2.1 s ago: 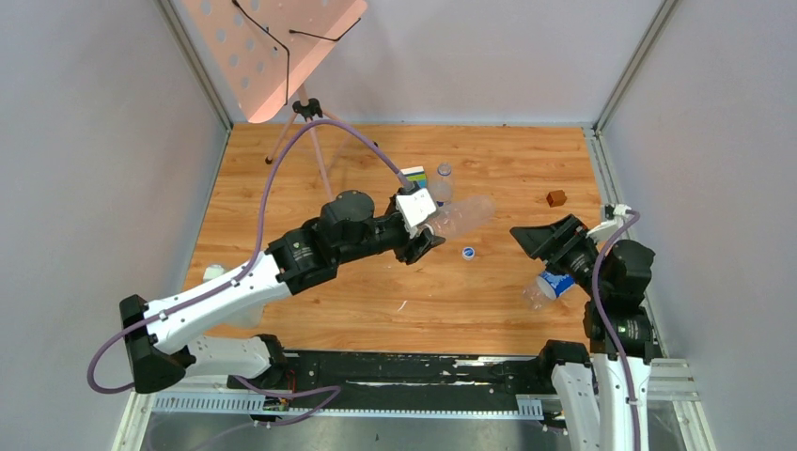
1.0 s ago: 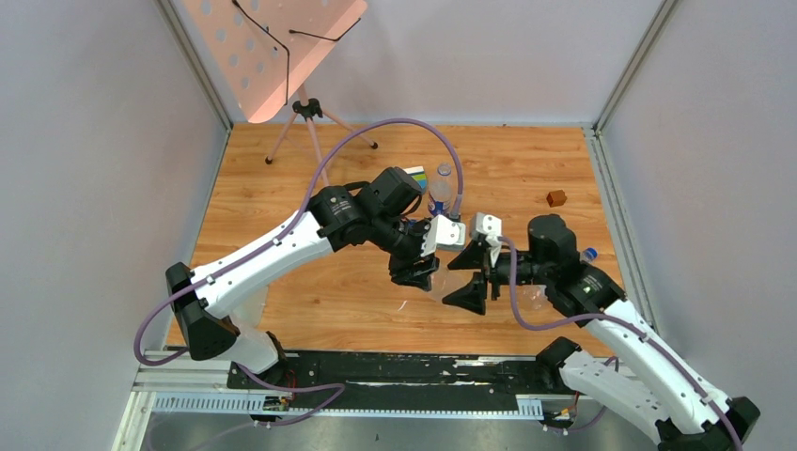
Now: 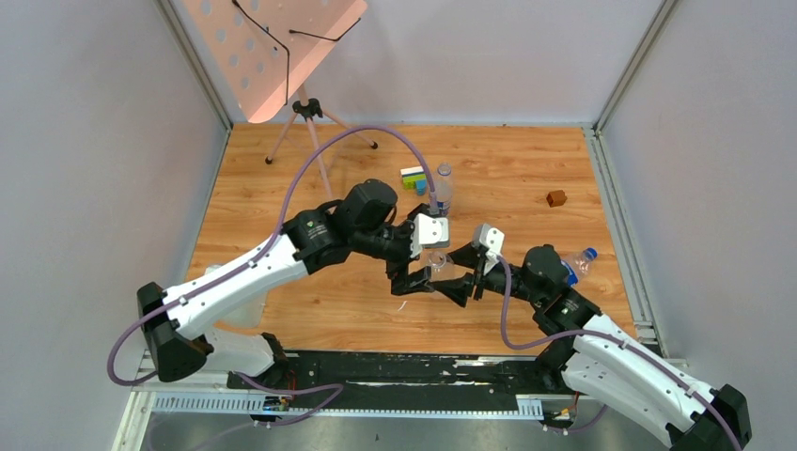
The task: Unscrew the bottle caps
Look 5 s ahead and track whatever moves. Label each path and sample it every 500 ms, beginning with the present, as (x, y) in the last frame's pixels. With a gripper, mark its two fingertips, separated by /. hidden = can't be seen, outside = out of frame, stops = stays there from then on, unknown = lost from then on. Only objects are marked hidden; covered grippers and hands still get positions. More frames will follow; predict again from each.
clear unlabelled plastic bottle: (437, 264) (477, 231) (486, 212) (483, 201) (477, 200) stops
robot's left gripper: (432, 248)/(434, 288) (382, 211)/(405, 249) (372, 212)/(400, 244) stops
robot's right gripper: (430, 282)/(438, 259) (463, 229)/(484, 217) (480, 206)/(500, 203) (471, 192)/(491, 188) (468, 190)/(488, 186) (467, 192)/(488, 188) (465, 192)/(489, 187) (464, 193)/(490, 187) (468, 201)/(495, 194) (493, 214)/(520, 221) (569, 230)/(591, 262)

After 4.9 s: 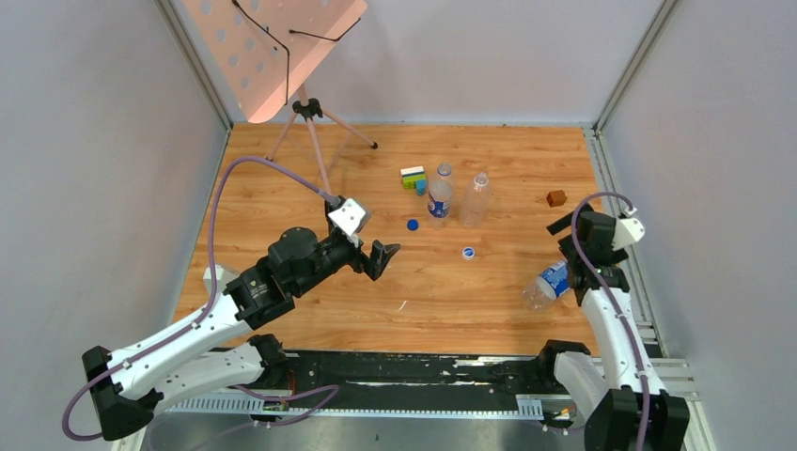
clear bottle with blue label: (557, 279) (556, 278) (549, 271) (529, 246) (504, 231) (468, 230) (461, 230) (448, 249) (429, 267) (420, 275) (404, 271)
blue bottle cap: hidden hidden hidden hidden (511, 171) (467, 170) (462, 172) (468, 202) (454, 228) (449, 234) (445, 236)
robot's left gripper: (370, 216)/(399, 244) (372, 218)/(401, 245) (373, 219)/(402, 247) (380, 219)/(408, 247) (424, 218)/(444, 247) (450, 222)/(467, 252) (459, 230)/(471, 248) (445, 252)/(452, 265) (426, 266)/(432, 280) (427, 249)/(443, 279) (423, 254)/(430, 265)
robot's right gripper: (560, 224)/(583, 255) (559, 253)/(577, 284) (556, 250)/(567, 269) (549, 211)/(561, 224) (485, 218)/(496, 214) (455, 213)/(467, 210) (448, 215)/(461, 212) (453, 219)/(474, 215) (447, 226)/(455, 224) (443, 234)/(450, 235) (441, 231)/(454, 235)

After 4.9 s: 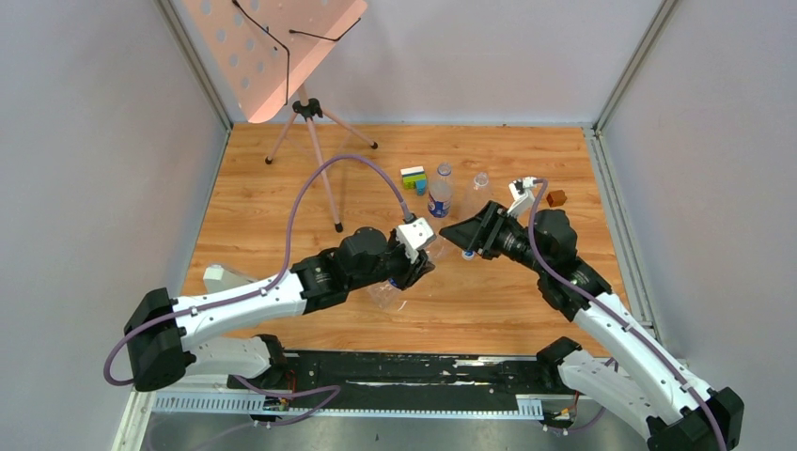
clear bottle with blue label: (406, 270) (390, 277) (386, 276) (385, 275) (383, 276) (381, 278) (378, 280) (373, 276) (370, 273) (370, 273) (373, 279)
blue bottle cap: (446, 233) (439, 258) (443, 265) (443, 265) (440, 265) (436, 265) (431, 264) (424, 256) (421, 250) (421, 250) (426, 262)
robot's left gripper: (426, 254)/(433, 265) (403, 269)/(407, 283) (407, 267)/(410, 282) (407, 266)/(410, 281) (401, 276)/(403, 291) (404, 295)/(403, 309) (401, 283)/(402, 298) (388, 261)/(393, 276) (387, 257)/(392, 272) (388, 258)/(393, 273) (392, 265)/(396, 280)
robot's right gripper: (441, 231)/(453, 235) (447, 242)/(457, 243) (440, 258)/(445, 259) (440, 262)/(443, 262) (433, 277)/(435, 270) (437, 299)/(435, 285) (438, 298)/(442, 261) (423, 255)/(435, 250) (420, 255)/(426, 255) (419, 254)/(423, 255) (423, 265)/(426, 260)

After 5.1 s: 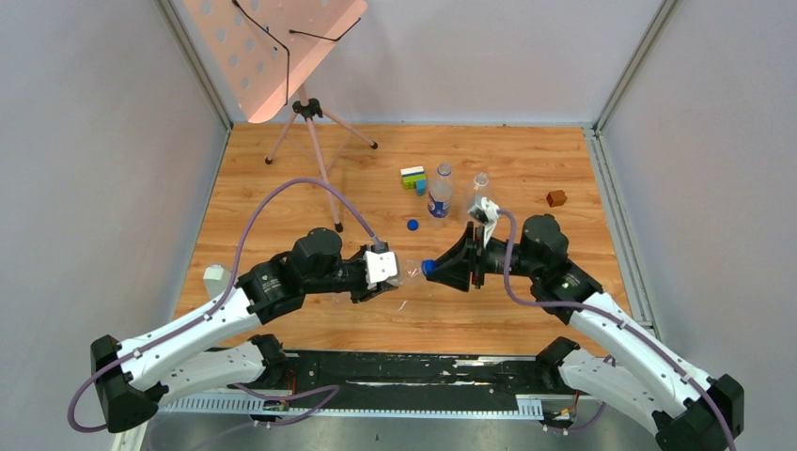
clear bottle with blue label: (375, 282) (376, 290) (371, 279) (369, 277) (375, 288) (378, 294) (371, 286) (362, 269) (362, 269) (364, 271) (374, 285)
blue bottle cap: (428, 267) (431, 281) (425, 261) (421, 257) (429, 276) (433, 287) (424, 273) (415, 247) (414, 245) (416, 248) (431, 275)
robot's left gripper: (395, 272)/(398, 287) (399, 282)/(400, 298) (390, 265)/(393, 281) (387, 262)/(391, 277) (393, 271)/(396, 287) (400, 290)/(399, 306) (389, 274)/(391, 290) (380, 253)/(386, 268) (381, 252)/(386, 267) (381, 254)/(387, 269) (395, 272)/(397, 288)
robot's right gripper: (427, 275)/(429, 266) (432, 290)/(435, 260) (427, 270)/(434, 260) (420, 256)/(425, 255) (428, 275)/(429, 265) (437, 294)/(435, 280) (442, 299)/(441, 265) (422, 243)/(433, 238) (413, 242)/(422, 245) (413, 245)/(417, 246) (430, 279)/(430, 264)

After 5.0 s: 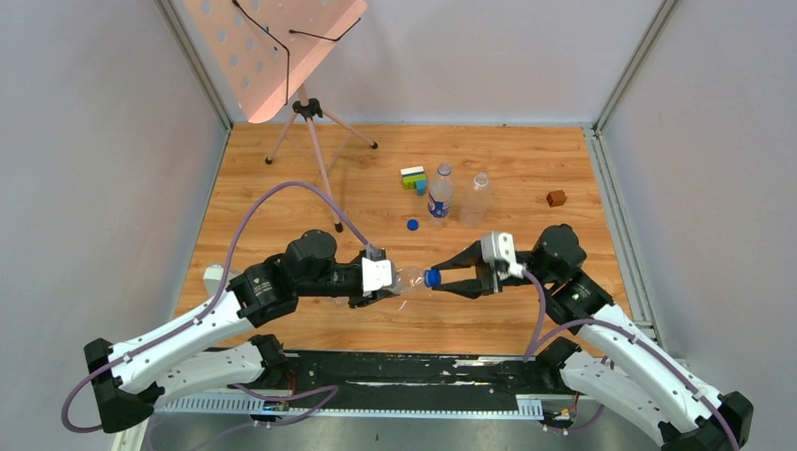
clear bottle with blue label: (375, 287) (379, 295) (382, 298) (371, 296) (358, 268) (365, 264) (366, 264) (369, 270) (373, 280) (377, 290) (361, 280)
blue bottle cap: (432, 278) (436, 291) (440, 295) (426, 289) (403, 243) (415, 239) (416, 239) (420, 249) (428, 267) (435, 284) (438, 270)
robot's left gripper: (397, 276)/(398, 292) (400, 289)/(399, 305) (403, 296)/(400, 312) (394, 298)/(392, 313) (367, 250)/(374, 264) (375, 240)/(382, 255) (378, 242)/(384, 257) (378, 243)/(384, 257) (390, 267)/(393, 284) (397, 284)/(397, 300) (381, 277)/(383, 292)
robot's right gripper: (432, 283)/(431, 268) (439, 295)/(436, 281) (442, 300)/(439, 286) (447, 304)/(442, 271) (439, 233)/(460, 211) (418, 229)/(431, 235) (414, 233)/(421, 239) (414, 234)/(418, 236) (429, 274)/(429, 260) (440, 293)/(437, 278) (441, 284)/(439, 269)

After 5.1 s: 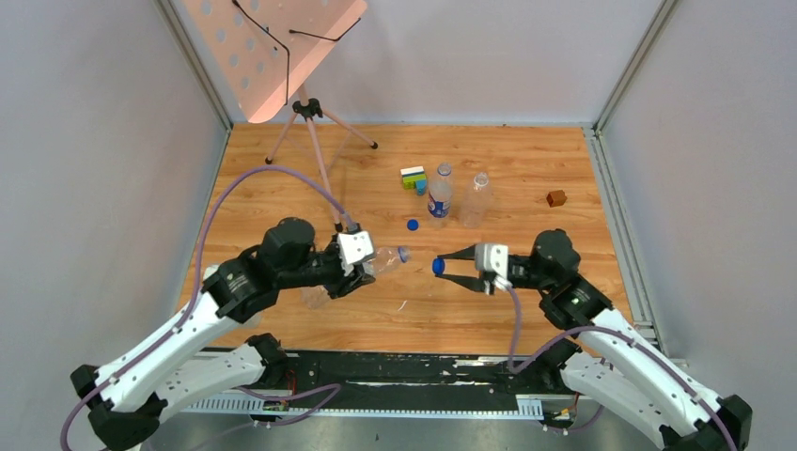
clear bottle with blue label: (356, 277) (342, 255) (347, 255) (351, 255) (358, 259) (363, 257) (368, 259) (379, 255) (411, 236) (433, 227) (434, 231)
blue bottle cap: (438, 265) hidden hidden (403, 254) stops
Pepsi-labelled plastic bottle: (440, 194) (440, 194) (447, 175) (454, 156) (474, 142) (482, 138) (480, 140) (468, 147) (463, 149) (468, 146) (477, 142)
robot's left gripper: (370, 264)/(375, 279) (355, 238)/(364, 251) (359, 239)/(369, 251) (364, 240)/(373, 252) (369, 245)/(378, 257) (371, 242)/(380, 254) (382, 247)/(391, 259) (376, 237)/(399, 266) (363, 236)/(390, 260) (357, 234)/(386, 258) (355, 233)/(384, 256)
robot's right gripper: (435, 272)/(436, 258) (418, 256)/(427, 255) (405, 245)/(414, 245) (400, 249)/(417, 250) (396, 231)/(420, 231) (403, 223)/(422, 218) (390, 230)/(402, 226) (393, 225)/(401, 221) (430, 205)/(442, 202) (437, 212)/(449, 209) (433, 214)/(449, 209)

